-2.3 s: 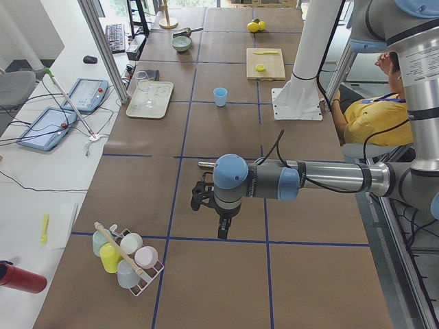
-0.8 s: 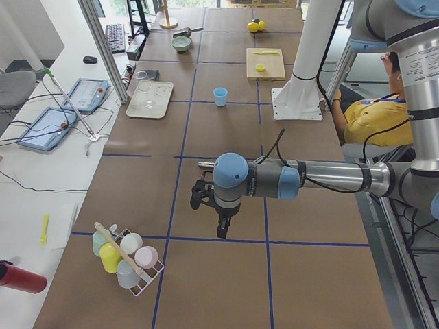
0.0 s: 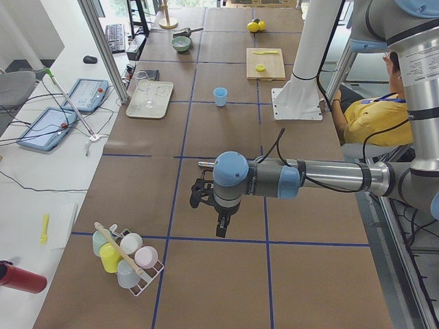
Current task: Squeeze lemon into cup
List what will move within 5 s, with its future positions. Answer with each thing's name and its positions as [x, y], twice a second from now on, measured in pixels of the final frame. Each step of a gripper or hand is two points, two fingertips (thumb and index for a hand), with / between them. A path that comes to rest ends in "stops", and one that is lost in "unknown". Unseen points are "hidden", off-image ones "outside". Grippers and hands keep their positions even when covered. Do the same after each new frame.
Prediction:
human hand: [383, 60]/[385, 54] [384, 60]/[386, 54] outside outside [385, 61]/[389, 56] [385, 61]/[388, 55] [384, 61]/[388, 54] [382, 60]/[387, 54] [383, 63]/[387, 57] [384, 67]/[388, 62] [385, 70]/[389, 64]
robot's right gripper: [225, 9]/[221, 5] [228, 31]/[226, 25] [242, 50]/[241, 44] [258, 64]/[256, 56] [263, 69]/[261, 62] [263, 69]/[261, 62] [264, 70]/[262, 63] [264, 72]/[262, 64] [263, 74]/[261, 66] stops

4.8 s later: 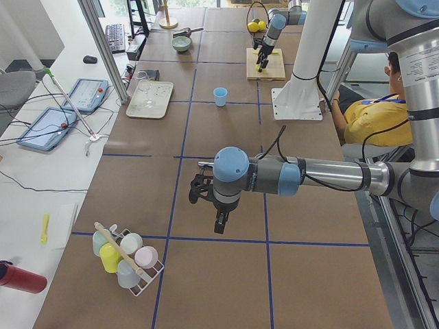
yellow lemon slice: [260, 67] [260, 67] [260, 67] [259, 66] [258, 62] [248, 67] [237, 74] [232, 78] stops
yellow lemon slice: [260, 69] [260, 69] [260, 68] [260, 67] [258, 63] [255, 67] [252, 74] [250, 77] stops
robot's right gripper: [261, 73]/[259, 67] [260, 73]/[258, 67] [260, 73]/[258, 67] [260, 72]/[258, 67] [259, 67]/[257, 63] [256, 68]/[255, 64] [244, 72]/[244, 69] [230, 74]/[231, 71] [220, 82]/[221, 79] [219, 86]/[220, 82] [220, 87]/[221, 78]

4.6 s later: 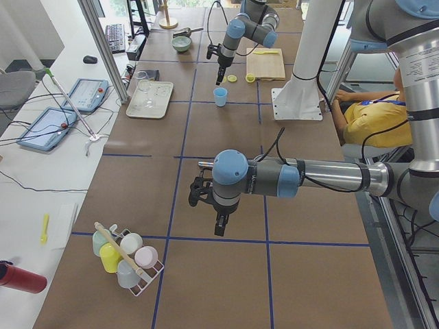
robot's left gripper: [220, 231]/[226, 207] [220, 231]/[226, 207] [219, 230]/[225, 206] [201, 219]/[210, 196] [192, 217]/[203, 195] [174, 202]/[188, 183] [155, 174]/[174, 160] [167, 159]/[182, 145] [188, 165]/[198, 150] [198, 173]/[202, 158] [201, 172]/[205, 159]
robot's right gripper: [219, 87]/[220, 81] [220, 87]/[221, 77] [219, 85]/[219, 75] [214, 68]/[213, 59] [209, 45]/[205, 36] [215, 24]/[212, 16] [219, 14]/[218, 8] [221, 14]/[220, 7] stops

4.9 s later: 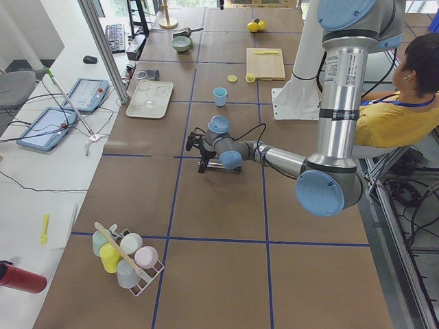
steel muddler with black tip: [219, 166] [219, 166] [219, 165] [218, 161] [218, 158] [213, 135] [207, 106] [204, 83] [209, 79] [215, 74] [217, 81]
robot's left gripper: [200, 172]/[205, 159] [201, 171]/[205, 160] [202, 169]/[206, 159] [203, 167]/[205, 162] [202, 161]/[204, 156] [191, 127]/[194, 124] [187, 91]/[192, 88] [195, 65]/[200, 64] [207, 62]/[212, 60] [208, 56]/[212, 54] [209, 67]/[213, 65]

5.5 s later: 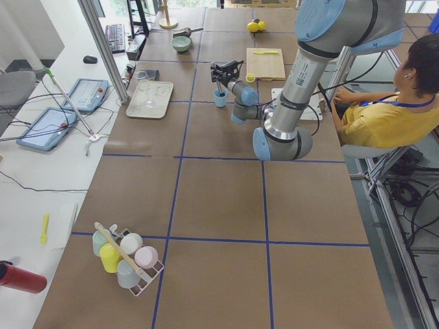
steel muddler with black tip: [219, 88] [212, 93] [205, 97] [198, 102] [201, 123] [204, 144] [207, 166] [212, 169] stops
robot's left gripper: [212, 69]/[216, 67] [204, 51]/[209, 50] [196, 50]/[200, 49] [186, 89]/[191, 87] [183, 133]/[187, 131] [187, 161]/[189, 157] [189, 173]/[191, 169] [196, 172]/[197, 168] [197, 173]/[198, 165] [193, 167]/[199, 155] [177, 182]/[190, 170]

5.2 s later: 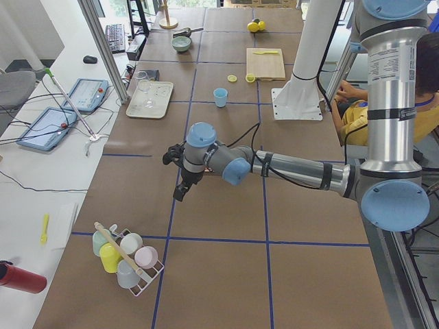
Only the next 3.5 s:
robot's left gripper: [181, 200]/[194, 185] [203, 232]/[211, 210] [210, 243]/[216, 219] [205, 242]/[211, 218] [204, 239]/[210, 215] [205, 240]/[211, 215] [205, 240]/[211, 215] [206, 237]/[212, 212]

